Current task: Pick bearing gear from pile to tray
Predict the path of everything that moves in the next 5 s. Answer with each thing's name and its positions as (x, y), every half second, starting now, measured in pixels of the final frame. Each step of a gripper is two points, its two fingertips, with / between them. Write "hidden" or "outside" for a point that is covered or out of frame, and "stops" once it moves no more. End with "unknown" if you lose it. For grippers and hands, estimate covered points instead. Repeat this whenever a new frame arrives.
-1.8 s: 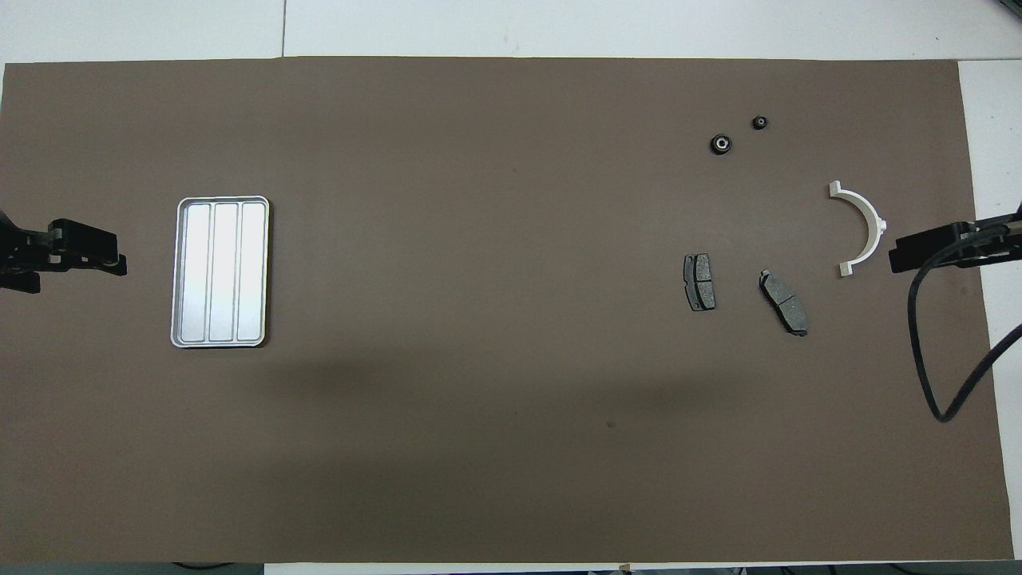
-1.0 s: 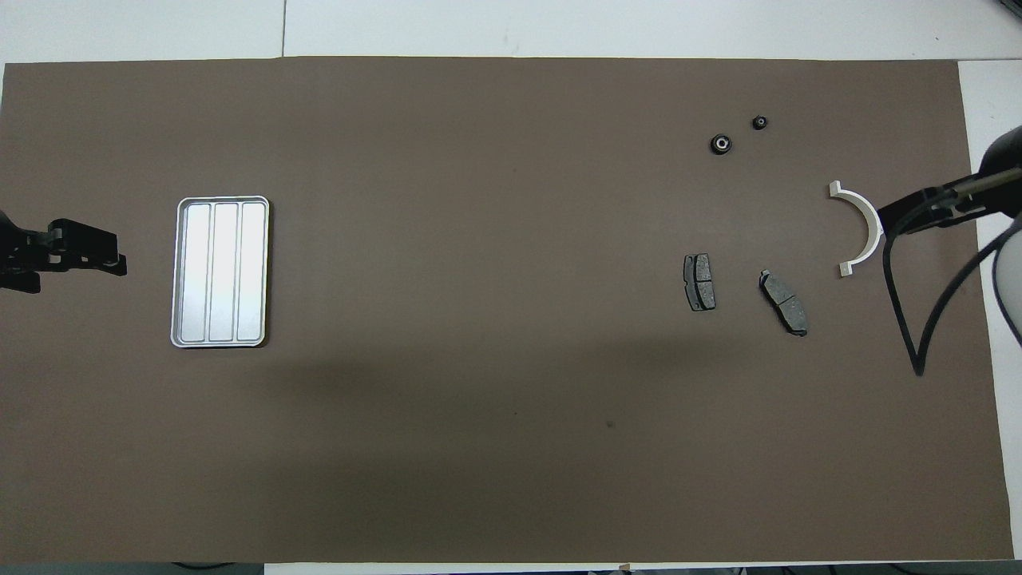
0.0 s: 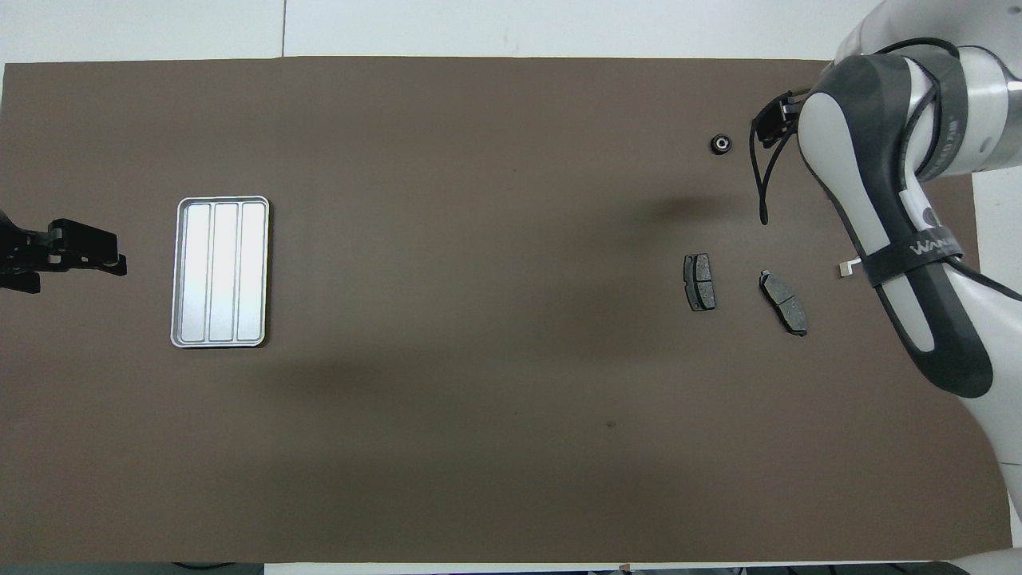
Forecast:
robot's right gripper: (837, 126)/(770, 140) (788, 131)/(728, 142) (762, 141)/(706, 150) (753, 142)/(700, 150) (749, 143)/(700, 150) (744, 141)/(702, 147) (731, 139)/(712, 142) (731, 141)/(711, 144) (644, 161)/(623, 159) (544, 205)/(524, 199) (470, 248)/(451, 239)

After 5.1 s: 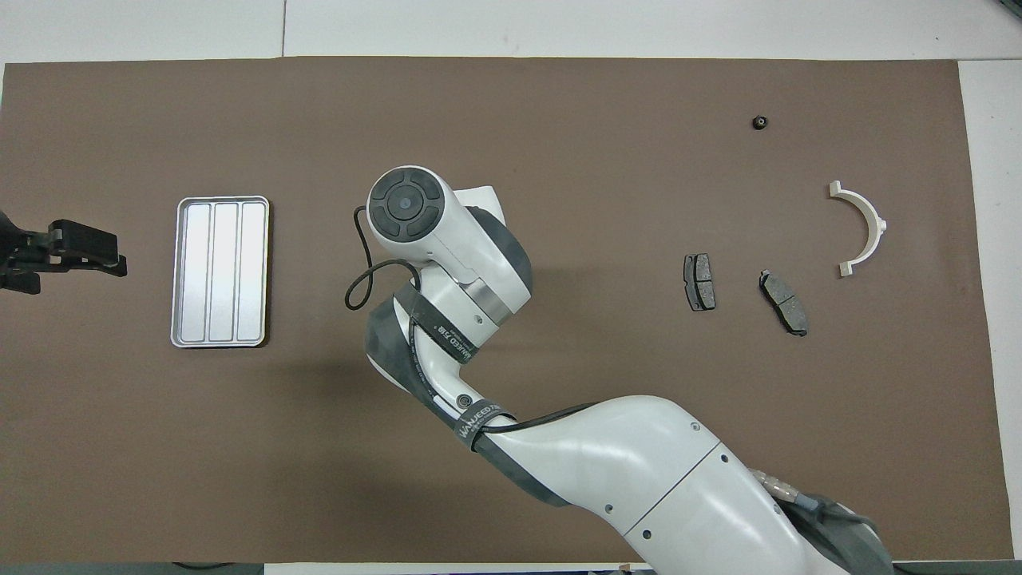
robot's left gripper: (115, 266)/(33, 283) (115, 266)/(33, 283) (114, 267)/(32, 284) (123, 265)/(42, 287) (291, 221)/(227, 257) (426, 232)/(375, 263) (453, 251)/(405, 280) (460, 262)/(414, 290) (456, 258)/(414, 285) (455, 258)/(413, 284) (452, 261)/(421, 281)
robot's right gripper: (459, 258)/(440, 248) (449, 273)/(432, 264) (458, 273)/(429, 259) (528, 223)/(475, 203) (664, 145)/(603, 142) (787, 117)/(728, 128) (785, 120)/(730, 133) (788, 118)/(736, 133) (785, 116)/(739, 129) stops

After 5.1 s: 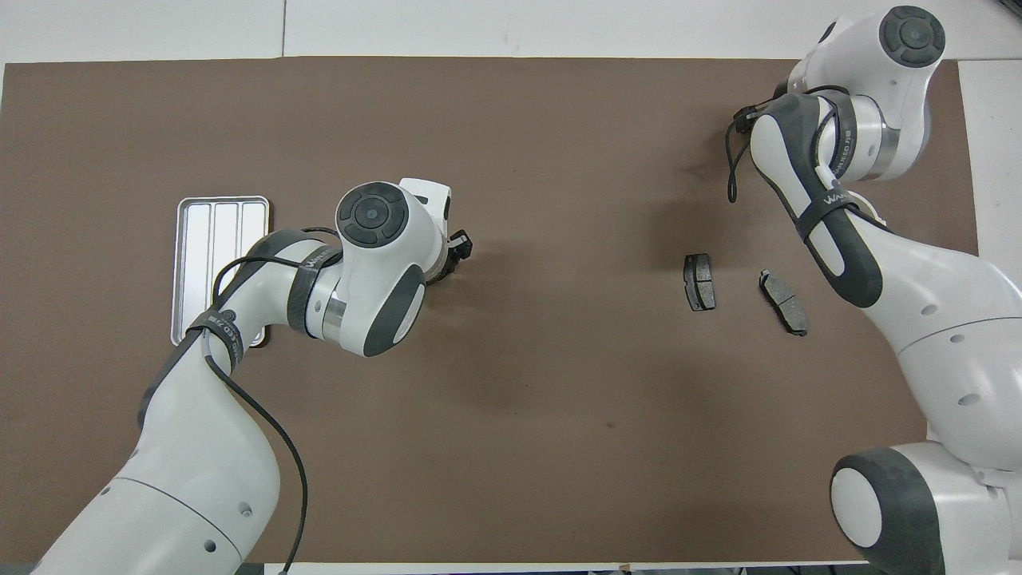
larger black bearing gear: hidden (424, 266) (384, 253) (216, 257) (210, 282) (216, 293) (220, 297) (220, 297) (220, 297) (220, 297) hidden
robot's left gripper: (449, 263)/(427, 277) (433, 262)/(416, 274) (340, 243)/(320, 255) (211, 256)/(189, 264) (213, 279)/(193, 286) (221, 288)/(201, 295) (226, 292)/(206, 299) (232, 292)/(206, 302) (234, 257)/(181, 279) (268, 231)/(215, 259) (387, 209)/(337, 240)
robot's right gripper: (777, 116)/(744, 125) (767, 118)/(751, 122) (766, 123)/(753, 126) (725, 139)/(711, 140) (601, 170)/(586, 167) (508, 215)/(494, 210) (467, 251)/(455, 246) (466, 252)/(454, 247) (468, 254)/(451, 246) (534, 213)/(478, 195) (741, 118)/(664, 121)

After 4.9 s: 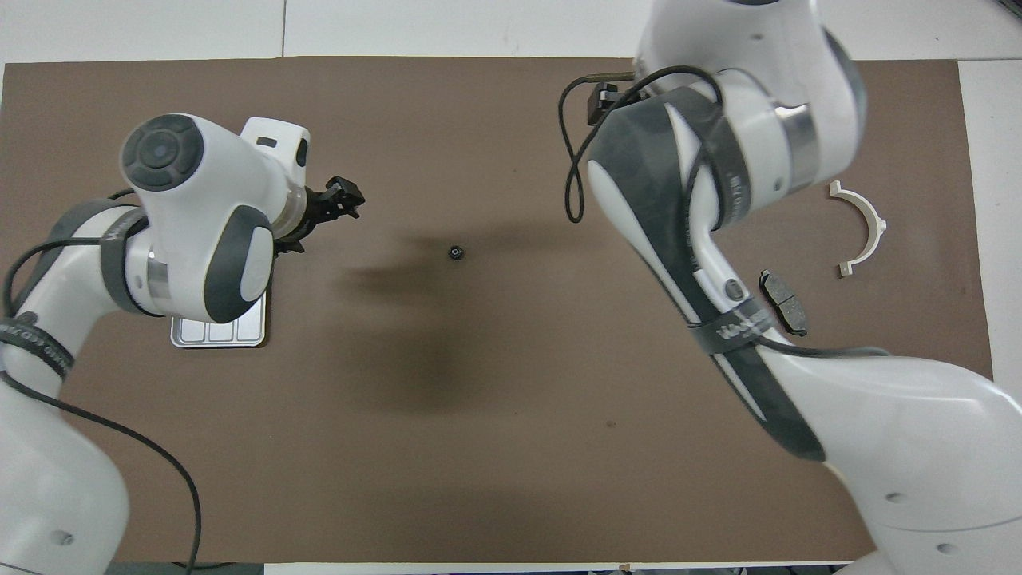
smaller black bearing gear: (455, 252) (455, 252) (455, 252) hidden hidden (401, 238) (368, 237) (225, 243) (216, 246) (222, 250) (225, 252)
robot's left gripper: (358, 210)/(308, 242) (449, 215)/(402, 245) (472, 227)/(427, 257) (473, 234)/(436, 259) (466, 239)/(446, 253) (441, 240)/(430, 248) (276, 225)/(262, 232) (227, 236)/(214, 242) (216, 240)/(202, 246) (224, 243)/(211, 249) (229, 245)/(216, 251)
robot's right gripper: (701, 125)/(627, 125) (892, 112)/(805, 122) (977, 156)/(877, 167) (1004, 226)/(908, 232) (1010, 228)/(914, 233) (1012, 232)/(915, 237) outside/(932, 236) outside/(927, 243) stops

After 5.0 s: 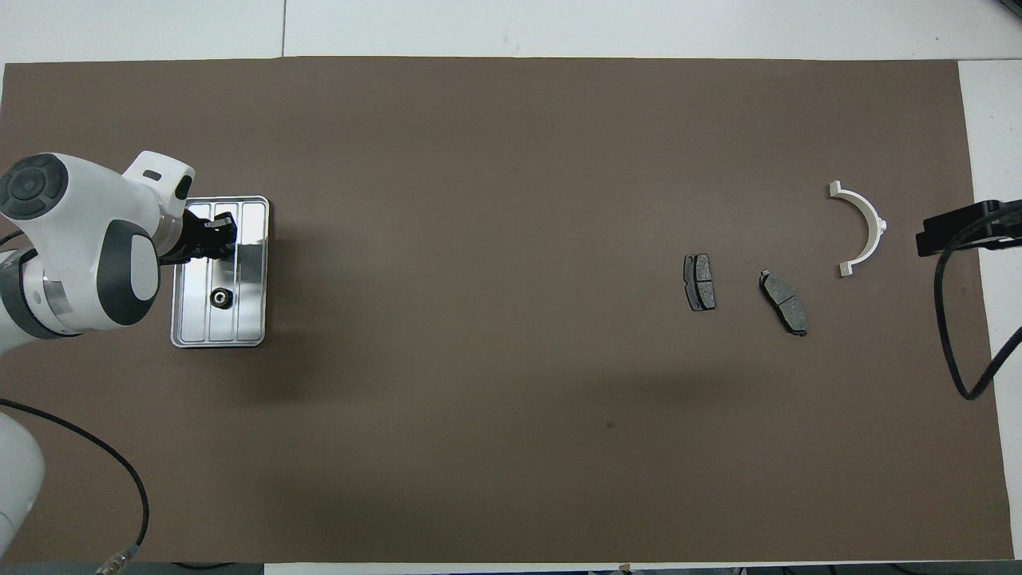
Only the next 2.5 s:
robot's left gripper: (229, 245)/(216, 251) (206, 227)/(156, 250) (119, 267)/(49, 301) (109, 269)/(33, 302) (83, 259)/outside (96, 258)/(10, 279)
robot's right gripper: outside/(925, 244) outside/(937, 248) outside/(949, 268) outside/(944, 270) stops

